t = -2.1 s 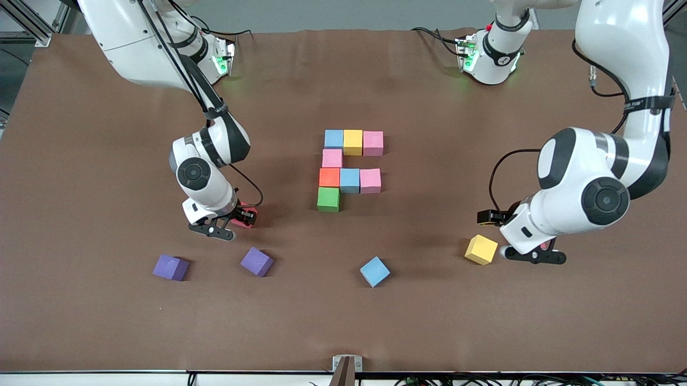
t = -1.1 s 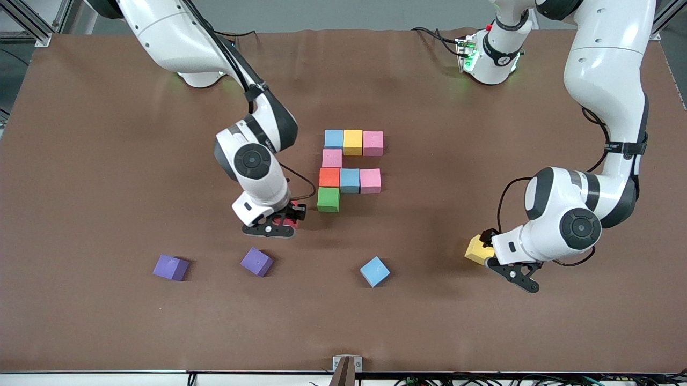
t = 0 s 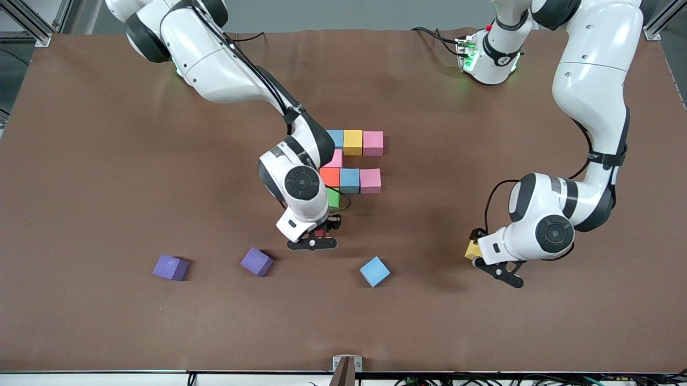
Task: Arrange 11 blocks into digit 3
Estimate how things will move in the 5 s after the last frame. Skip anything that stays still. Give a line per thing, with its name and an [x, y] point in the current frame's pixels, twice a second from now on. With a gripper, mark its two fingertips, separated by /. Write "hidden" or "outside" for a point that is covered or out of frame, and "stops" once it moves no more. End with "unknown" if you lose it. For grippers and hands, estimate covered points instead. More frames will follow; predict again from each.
yellow block: [481, 250] [481, 250] [481, 250] [473, 249] [464, 241] [453, 231] [443, 222] [441, 221] [437, 216] [429, 216] [412, 217]
robot's left gripper: [477, 242]/[501, 255] [472, 243]/[497, 254] [473, 245]/[491, 252] [466, 243]/[484, 247] [457, 236]/[476, 237] [445, 231]/[463, 226] [435, 224]/[451, 217] [434, 223]/[449, 214] [431, 222]/[445, 211] [421, 223]/[432, 208] [408, 226]/[414, 209]
robot's right gripper: [309, 231]/[326, 230] [311, 231]/[328, 230] [316, 228]/[333, 227] [317, 227]/[334, 226] stops

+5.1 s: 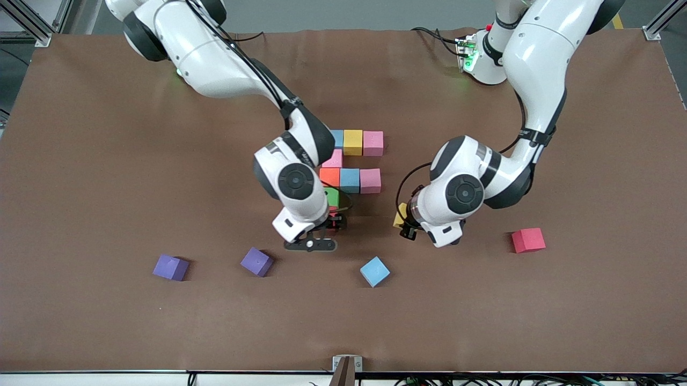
yellow block: [407, 217] [379, 216] [361, 215] [354, 215] [351, 219] stops
robot's left gripper: [402, 226]/[407, 209] [376, 224]/[377, 207] [358, 225]/[357, 208] [350, 222]/[350, 206] [349, 227]/[348, 210] [347, 231]/[347, 215] [346, 229]/[346, 213] [346, 228]/[346, 212] [344, 227]/[344, 211] [344, 229]/[345, 209] [343, 233]/[344, 206]
robot's right gripper: [304, 229]/[335, 229] [253, 231]/[286, 235] [202, 231]/[238, 232] [148, 205]/[185, 206] [135, 196]/[172, 198] [123, 192]/[162, 194] [114, 191]/[153, 193] [95, 189]/[136, 191] [87, 187]/[129, 190] [94, 186]/[136, 188] [97, 178]/[139, 180]

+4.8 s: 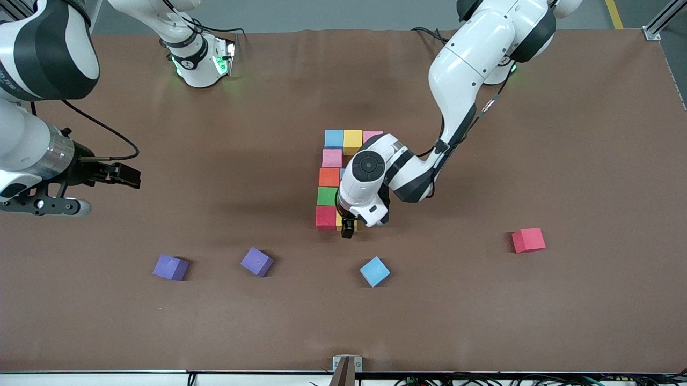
robot's left gripper: [344, 232]/[345, 205] [344, 231]/[347, 202] [383, 231]/[395, 201] [430, 242]/[453, 218] [495, 243]/[524, 232] [448, 261]/[476, 247] [391, 280]/[412, 262] [371, 286]/[391, 267] [368, 286]/[386, 268] [365, 285]/[382, 268] [369, 283]/[380, 271]
robot's right gripper: [96, 182]/[137, 184] [94, 174]/[136, 176] [73, 167]/[117, 168] [54, 143]/[99, 143] [30, 124]/[78, 123] [23, 108]/[71, 108] stops

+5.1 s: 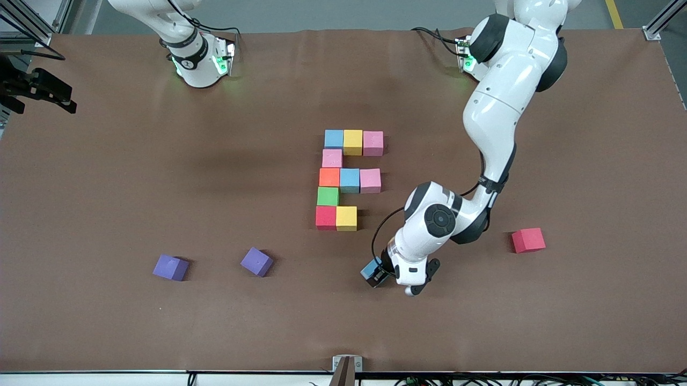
light blue block: [376, 270] [382, 253] [385, 238] [371, 224] [371, 225] [368, 222] stops
robot's left gripper: [371, 281]/[381, 269] [381, 263]/[387, 248] [388, 248]/[390, 232] [372, 236]/[372, 220] stops

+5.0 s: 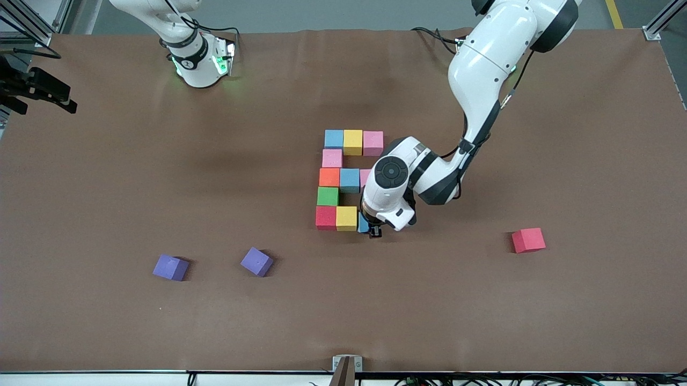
robot's left gripper: [371, 231]/[370, 215] [370, 231]/[369, 215] [370, 234]/[368, 209] [368, 236]/[366, 208] [372, 232]/[372, 202] [406, 222]/[422, 193] [487, 195]/[522, 176] [554, 158]/[600, 152] [559, 137]/[602, 135] stops

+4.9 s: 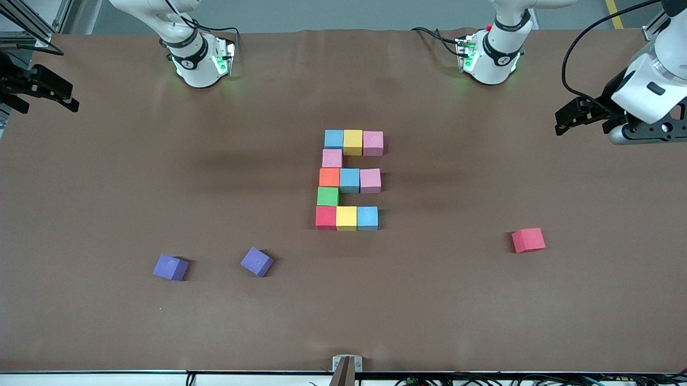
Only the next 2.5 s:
robot's left gripper: [557, 133]/[601, 131] [556, 133]/[599, 131] [555, 133]/[598, 131] [555, 125]/[598, 121] [567, 114]/[612, 109] [569, 109]/[614, 104]

